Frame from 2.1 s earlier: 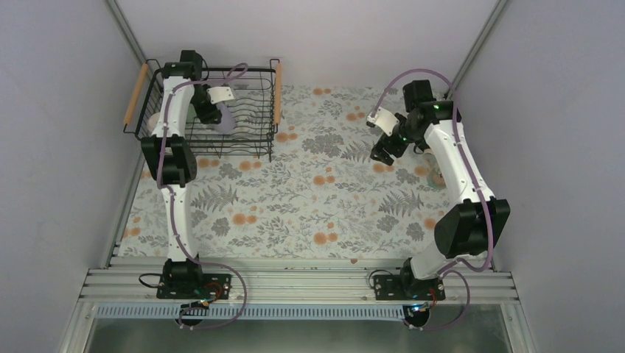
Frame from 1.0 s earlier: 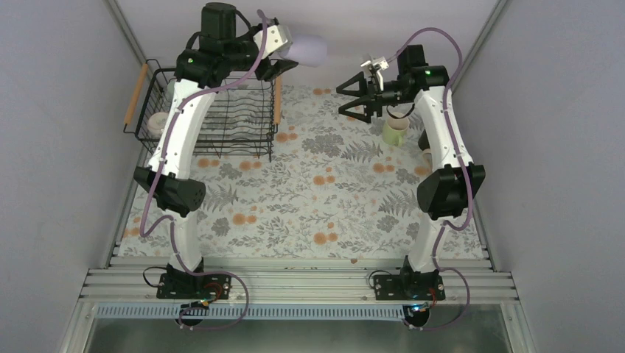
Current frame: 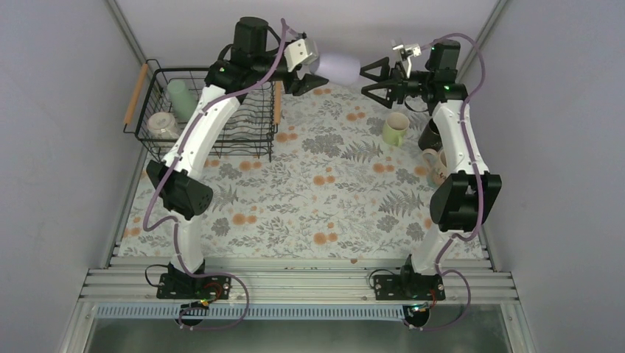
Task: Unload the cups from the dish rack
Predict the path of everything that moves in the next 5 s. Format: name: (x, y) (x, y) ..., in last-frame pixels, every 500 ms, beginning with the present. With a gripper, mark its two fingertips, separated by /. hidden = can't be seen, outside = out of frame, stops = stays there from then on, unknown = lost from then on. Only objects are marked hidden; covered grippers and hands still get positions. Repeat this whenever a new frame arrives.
lavender cup: (338, 67) (347, 66) (355, 64) (354, 64) (368, 71) (380, 51) (381, 41) hidden hidden hidden (358, 124)
robot's left gripper: (321, 58)/(327, 80) (330, 59)/(335, 81) (339, 57)/(344, 80) (341, 59)/(346, 84) (312, 64)/(322, 99) (267, 22)/(290, 61) (246, 3)/(276, 41) (223, 24)/(247, 57) (175, 15)/(202, 47) (169, 27)/(195, 58) (176, 43)/(201, 72)
robot's right gripper: (363, 90)/(360, 72) (364, 81)/(361, 63) (359, 79)/(356, 66) (354, 74)/(353, 73) (363, 77)/(363, 77) (375, 53)/(375, 52) (381, 50)/(382, 49) (351, 94)/(352, 93) (363, 132)/(364, 131) (355, 140)/(356, 139) (353, 133)/(358, 122)

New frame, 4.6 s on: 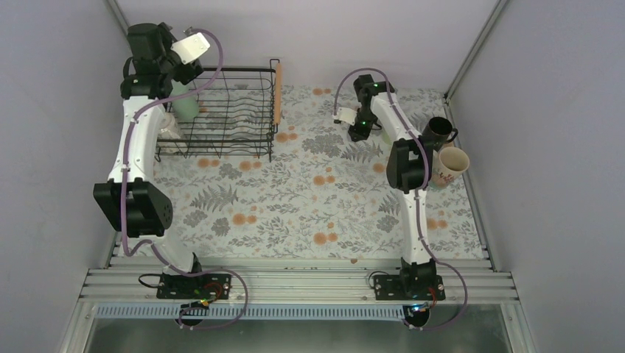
tall mint green cup: (183, 100) (183, 100) (183, 100) (183, 100) (183, 100) (184, 100) (194, 99) (218, 88) (252, 58) (305, 60) (333, 62)
robot's left gripper: (171, 29)/(196, 60) (177, 43)/(201, 72) (173, 49)/(194, 77) (169, 65)/(187, 90) (170, 80)/(187, 102) (171, 83)/(188, 104) (181, 86)/(191, 100) (197, 86)/(207, 99) (229, 47)/(240, 66) (277, 47)/(285, 67) (305, 50)/(311, 70)
robot's right gripper: (355, 141)/(356, 137) (353, 129)/(359, 117) (352, 101)/(367, 74) (340, 116)/(357, 89) (341, 120)/(358, 94) (339, 122)/(356, 96) (334, 124)/(349, 97) (331, 122)/(346, 95) (320, 108)/(334, 82) (342, 94)/(342, 78) (346, 91)/(343, 76)

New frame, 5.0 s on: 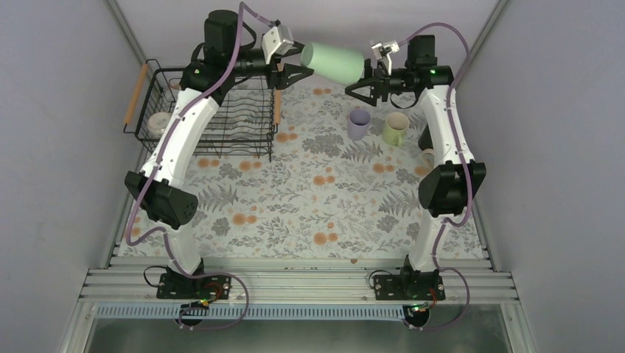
tall mint green cup: (333, 62) (334, 65) (340, 72) (342, 82) (366, 92) (379, 43) (393, 111) (402, 156) stops
robot's left gripper: (306, 50)/(311, 71) (308, 55)/(314, 74) (314, 59)/(318, 79) (319, 72)/(322, 100) (281, 39)/(296, 74) (237, 10)/(265, 48) (194, 16)/(220, 50) (161, 33)/(186, 65) (161, 51)/(185, 80) (167, 64)/(188, 93) (171, 87)/(187, 114)
robot's right gripper: (346, 91)/(343, 76) (358, 91)/(354, 74) (355, 86)/(353, 79) (356, 80)/(356, 80) (377, 91)/(376, 90) (384, 43)/(384, 43) (384, 112)/(385, 111) (395, 153)/(395, 152) (394, 157)/(395, 156) (385, 162)/(405, 147) (384, 139)/(405, 119)

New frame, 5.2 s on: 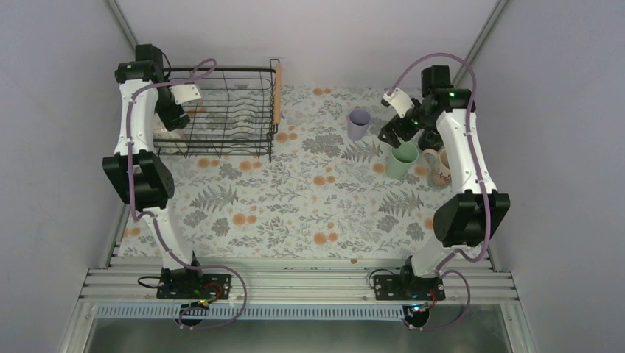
white floral mug with orange interior: (166, 131) (166, 131) (166, 131) (170, 130) (176, 129) (178, 128) (179, 126) (178, 124) (200, 95) (221, 65) (270, 59)
robot's left gripper: (170, 100)/(184, 127) (162, 106)/(173, 133) (166, 110)/(170, 138) (168, 105)/(169, 134) (182, 103)/(183, 129) (185, 108)/(185, 125) (186, 110)/(187, 119) (187, 114)/(187, 119) (200, 98)/(201, 103) (224, 55)/(227, 61) (284, 41)/(286, 48)
robot's right gripper: (380, 138)/(400, 118) (371, 137)/(389, 117) (370, 139)/(389, 119) (369, 139)/(387, 119) (368, 144)/(386, 125) (367, 149)/(384, 130) (368, 148)/(385, 130) (367, 149)/(384, 130) (366, 151)/(382, 133) (359, 122)/(373, 101) (336, 108)/(342, 86)

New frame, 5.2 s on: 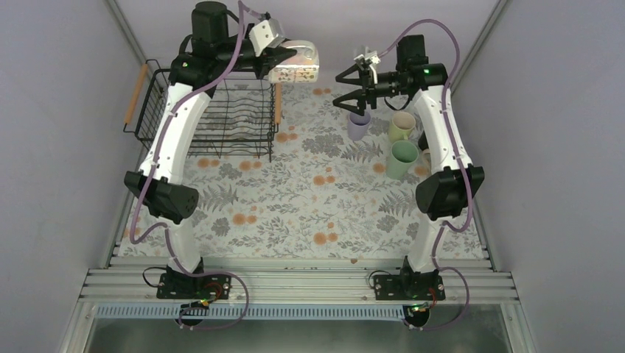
white floral mug with orange interior: (294, 63) (313, 72) (337, 76) (336, 85) (341, 115) (352, 143) (361, 151) stops
robot's left gripper: (293, 44)/(295, 51) (314, 53)/(315, 59) (339, 60)/(340, 66) (333, 53)/(337, 77) (274, 20)/(291, 64) (242, 38)/(265, 74) (224, 51)/(250, 83) (225, 54)/(251, 85) (223, 56)/(250, 87) (208, 67)/(239, 92) (200, 114)/(232, 133)
robot's right gripper: (334, 103)/(337, 80) (334, 97)/(333, 74) (334, 95)/(332, 86) (332, 97)/(332, 95) (343, 130)/(345, 128) (354, 156)/(356, 154) (353, 162)/(355, 160) (354, 164)/(359, 156) (353, 155)/(365, 132) (360, 118)/(385, 89) (366, 158)/(390, 131)

